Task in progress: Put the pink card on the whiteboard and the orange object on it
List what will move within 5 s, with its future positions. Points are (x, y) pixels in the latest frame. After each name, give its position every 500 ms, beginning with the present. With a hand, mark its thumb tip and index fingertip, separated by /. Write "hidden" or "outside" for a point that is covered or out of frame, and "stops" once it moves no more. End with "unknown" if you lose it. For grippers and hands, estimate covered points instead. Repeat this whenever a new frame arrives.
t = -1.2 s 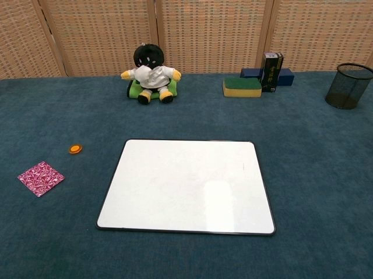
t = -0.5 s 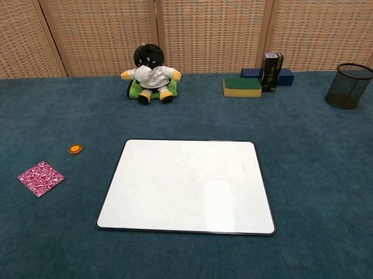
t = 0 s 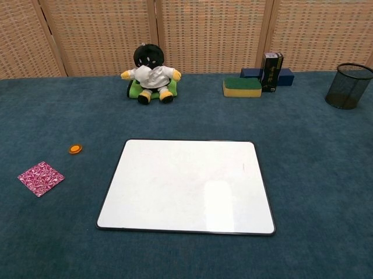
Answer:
pink patterned card: (41, 178) (41, 178) (41, 178) (41, 178) (41, 178) (40, 179) (37, 174) (48, 153) (96, 144) (145, 162) (163, 168)
silver robot hand: outside (1, 177)/(12, 144) (9, 186)/(40, 152) (24, 192)/(53, 160) (28, 194)/(55, 163) (29, 192)/(50, 165) (24, 184)/(45, 161) (33, 164)/(54, 141) (82, 154)/(102, 130) (132, 173)/(149, 148) (115, 165)/(137, 130)

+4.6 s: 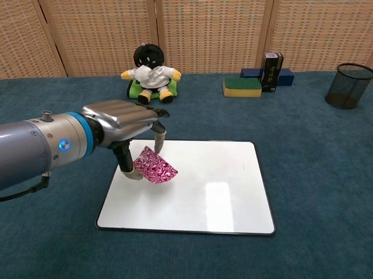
pink patterned card: (154, 166) (166, 169) (173, 171) stops
round orange magnet: hidden hidden (75, 149) (75, 149) (75, 149) (75, 149) (76, 148) (96, 136) (143, 148) (168, 158) (170, 164)
silver robot hand: (142, 177)/(157, 152) (109, 162)/(131, 124) (83, 149)/(103, 117) (72, 145)/(82, 134) (66, 151)/(76, 139) (70, 155)/(80, 144) (71, 153)/(79, 143) (91, 142)/(99, 131) (138, 154)/(147, 142) (164, 166)/(172, 153) (164, 174)/(182, 139)

